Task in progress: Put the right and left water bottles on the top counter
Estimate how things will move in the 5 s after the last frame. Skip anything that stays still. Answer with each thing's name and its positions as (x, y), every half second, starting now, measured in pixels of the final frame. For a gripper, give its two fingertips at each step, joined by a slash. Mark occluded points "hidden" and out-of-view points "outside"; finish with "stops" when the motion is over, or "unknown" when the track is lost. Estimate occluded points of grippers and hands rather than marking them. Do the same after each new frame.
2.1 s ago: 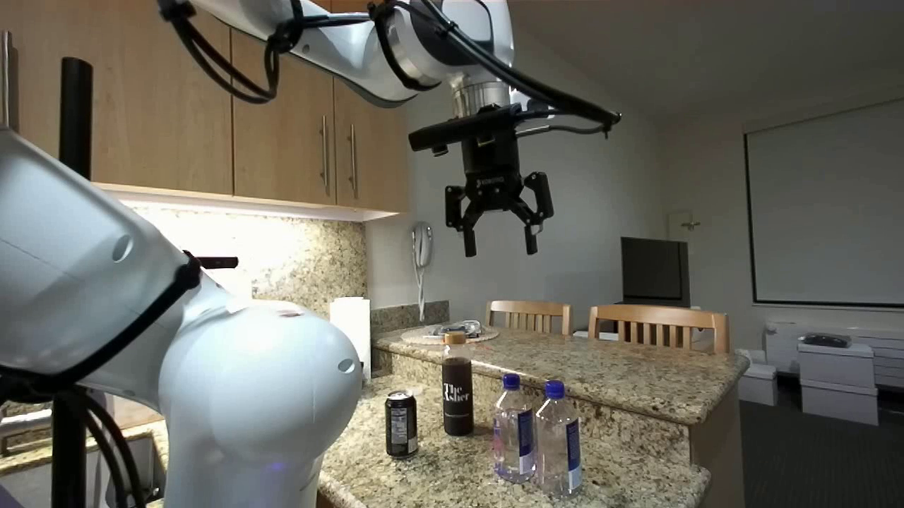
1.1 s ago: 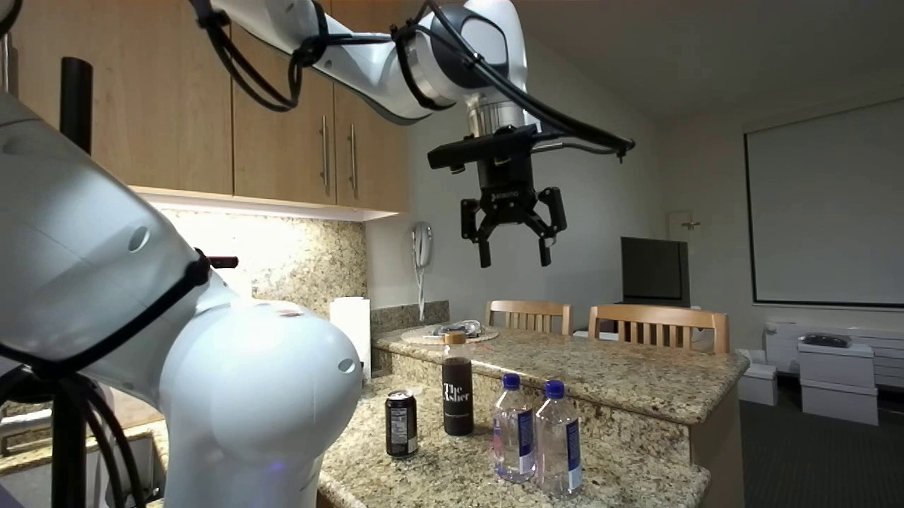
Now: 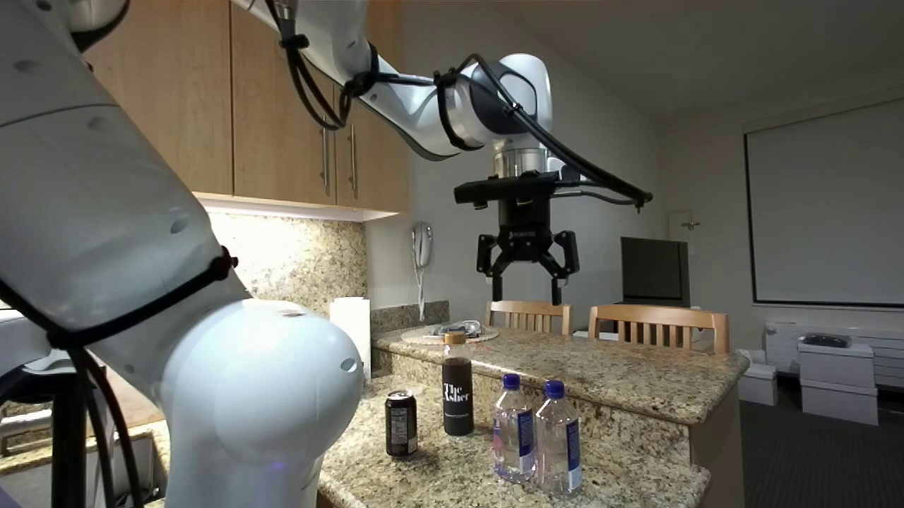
gripper: (556, 305)/(501, 302) (562, 333)/(510, 327) (566, 354)/(516, 346) (566, 362)/(516, 353) (580, 368)/(531, 360) (589, 384)/(541, 373) (585, 400)/(537, 384) (578, 405)/(531, 389) (563, 405)/(534, 396) (558, 403)/(540, 397) (557, 391)/(539, 386)

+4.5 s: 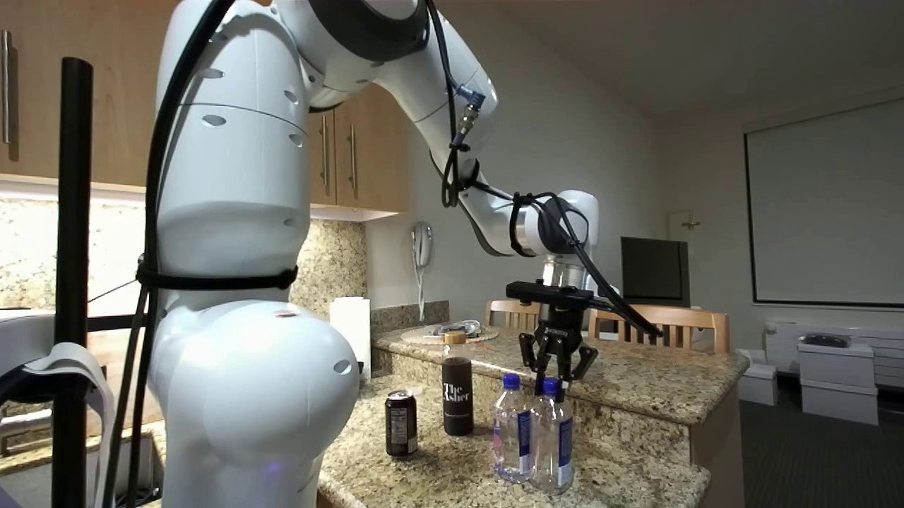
clear water bottle with blue cap: (552, 437) (550, 431) (554, 391) (570, 347) (583, 326) (593, 322) (603, 331) (607, 339) (605, 344) stops
gripper: (558, 402)/(540, 397) (557, 393)/(539, 388) (562, 354)/(544, 350) (573, 315)/(557, 313) (585, 294)/(571, 293) (594, 291)/(581, 289) (609, 300)/(596, 298) (612, 308)/(599, 305) (614, 303)/(599, 301) (622, 299)/(594, 295) (624, 296)/(594, 292)

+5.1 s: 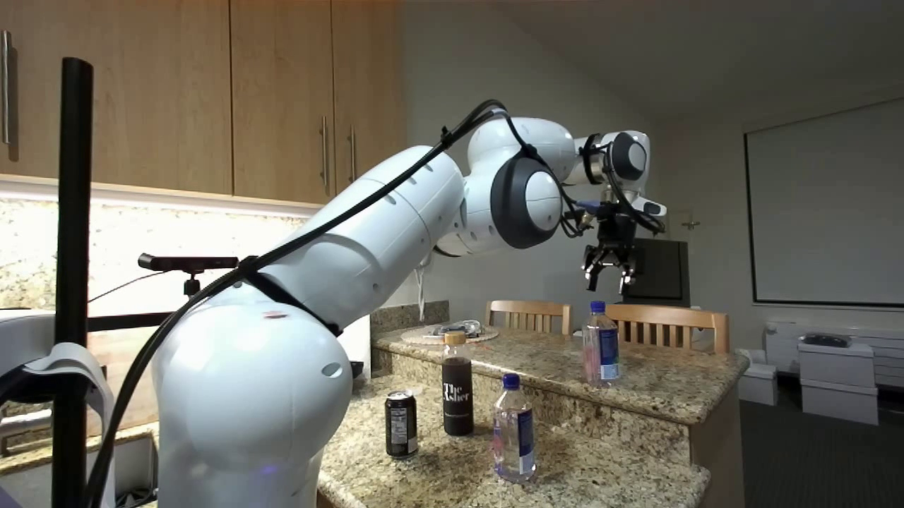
gripper: (624, 295)/(594, 292) (619, 278)/(586, 277) (633, 276)/(590, 274) (641, 289)/(593, 287) (638, 289)/(591, 287) (637, 277)/(590, 277) (637, 291)/(587, 288) (630, 321)/(579, 314) stops

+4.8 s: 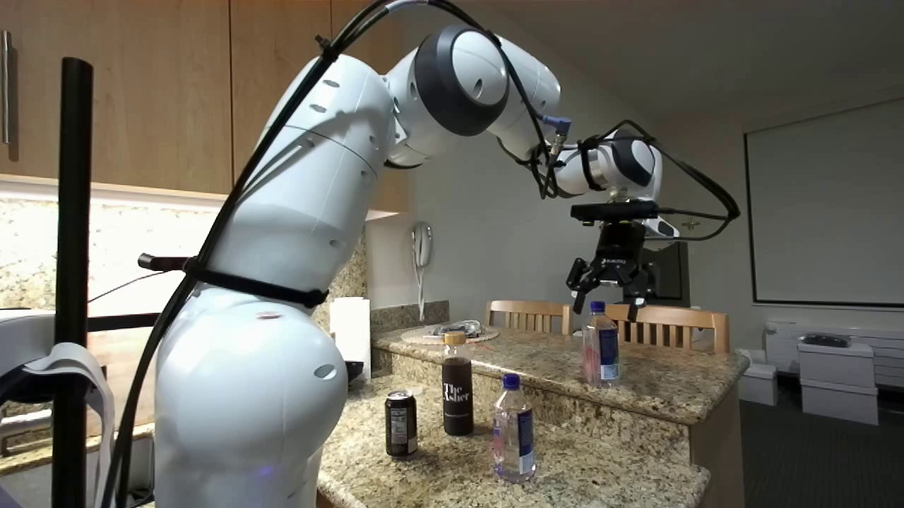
gripper: (630, 320)/(580, 314) (633, 320)/(583, 314) (616, 332)/(566, 323) (584, 352)/(533, 341) (555, 360)/(506, 350) (535, 366)/(489, 358) (528, 372)/(483, 364) (527, 382)/(482, 374) (520, 395)/(489, 389) (516, 392)/(499, 389) (520, 390)/(503, 388)

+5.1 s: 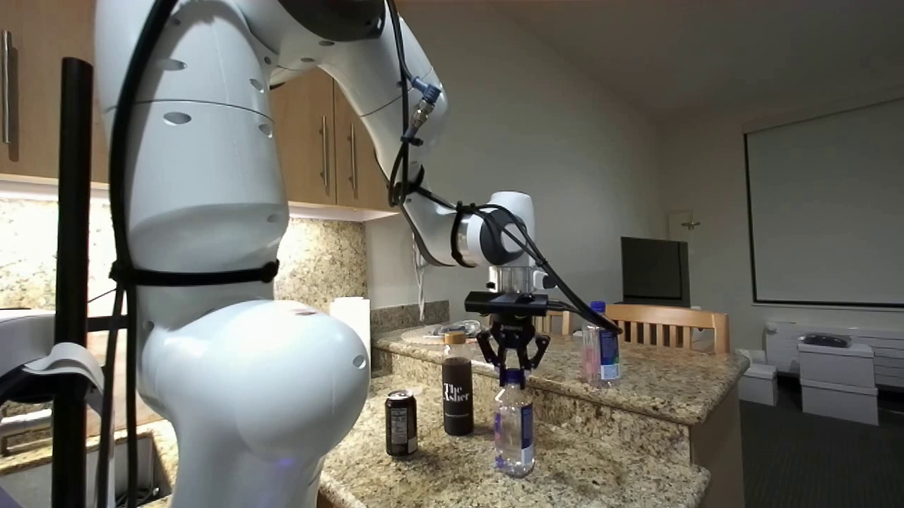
clear water bottle with blue cap: (513, 425) (520, 388) (527, 347) (531, 327) (543, 319) (549, 327) (555, 335) stops
gripper: (522, 388)/(505, 386) (528, 354)/(512, 352) (534, 313)/(519, 312) (539, 295)/(525, 295) (551, 289)/(538, 288) (564, 299)/(552, 298) (565, 310)/(553, 309) (568, 305)/(552, 303) (581, 293)/(550, 290) (587, 273)/(555, 273) (598, 262)/(558, 264)

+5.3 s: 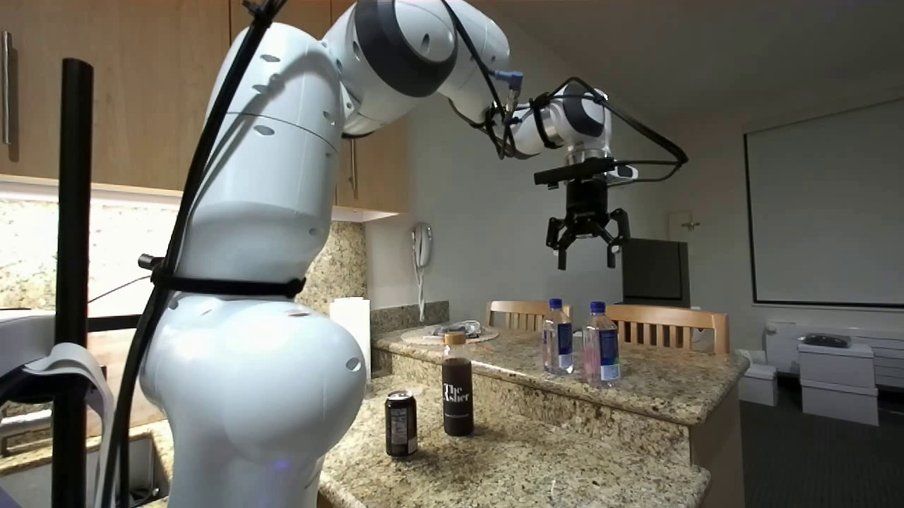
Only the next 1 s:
gripper: (610, 267)/(565, 269) (625, 289)/(573, 289) (608, 324)/(553, 320)

